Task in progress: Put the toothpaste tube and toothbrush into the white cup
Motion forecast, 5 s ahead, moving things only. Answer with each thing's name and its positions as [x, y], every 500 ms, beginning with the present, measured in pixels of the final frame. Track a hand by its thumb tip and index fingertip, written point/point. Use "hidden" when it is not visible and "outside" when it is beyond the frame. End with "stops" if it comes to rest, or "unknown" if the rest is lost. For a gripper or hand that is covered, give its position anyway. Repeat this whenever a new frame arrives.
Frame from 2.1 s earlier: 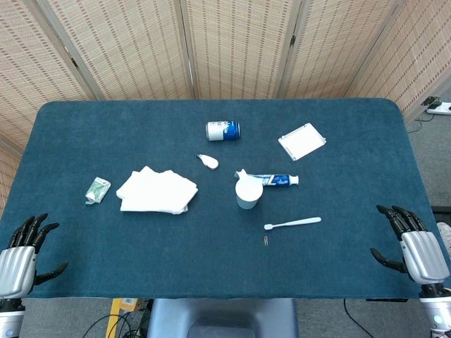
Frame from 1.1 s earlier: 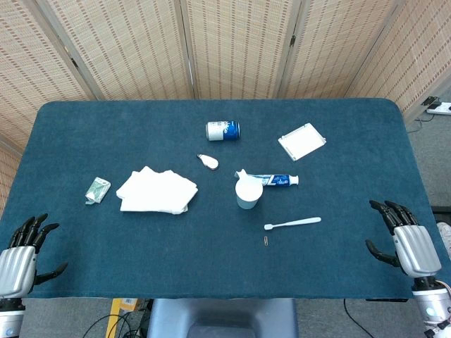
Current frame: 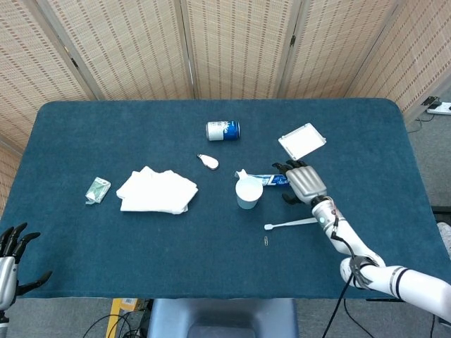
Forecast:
blue and white toothpaste tube: [268, 180] [268, 180] [268, 180] [270, 181] [277, 178] [281, 161] [253, 163] [235, 168] [233, 172] [237, 177] [241, 183]
left robot hand: [51, 273]/[39, 234] [49, 273]/[37, 235] [47, 273]/[35, 236] [47, 274]/[35, 237] [47, 274]/[35, 237] [48, 272]/[36, 235] [47, 272]/[35, 235] [43, 275]/[31, 238] [44, 275]/[32, 238] [46, 275]/[34, 238] [47, 274]/[35, 237]
right robot hand: [283, 195]/[272, 165] [268, 191]/[256, 166] [265, 192]/[254, 170] [264, 190]/[255, 171] [270, 184]/[264, 166] [277, 166]/[274, 149] [250, 167]/[249, 148] [232, 172]/[232, 154] [232, 176]/[232, 157] [237, 180]/[237, 163] [241, 186]/[241, 167]

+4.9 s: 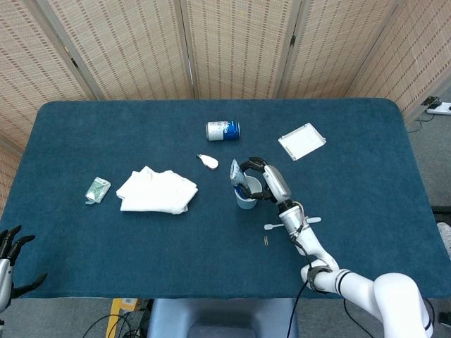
white toothbrush: [292, 223] [292, 223] [292, 223] [292, 223] [292, 223] [292, 223] [292, 223] [292, 223] [294, 220] [299, 206] [287, 184]
right robot hand: [240, 185]/[240, 168] [249, 187]/[246, 165] [271, 183]/[266, 161] [300, 200]/[293, 184] [306, 218]/[299, 203] [301, 225]/[293, 212] [291, 228]/[285, 218] [290, 227]/[286, 220] [292, 224]/[289, 218] [295, 209]/[293, 204] [281, 185]/[281, 178]

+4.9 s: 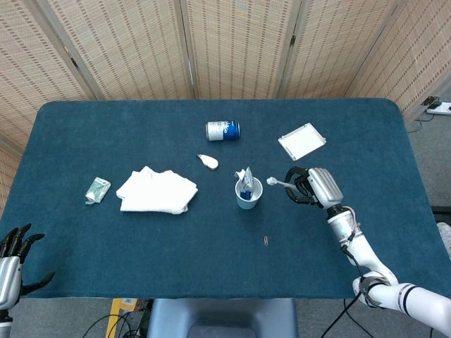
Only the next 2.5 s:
white toothbrush: [292, 187] [264, 173] [255, 174] [255, 177] [255, 177] [247, 181]
right robot hand: [287, 188]/[286, 182] [259, 170]/[259, 163] [252, 172]/[255, 163] [254, 173]/[257, 165] [258, 175]/[259, 165] [268, 178]/[263, 156]

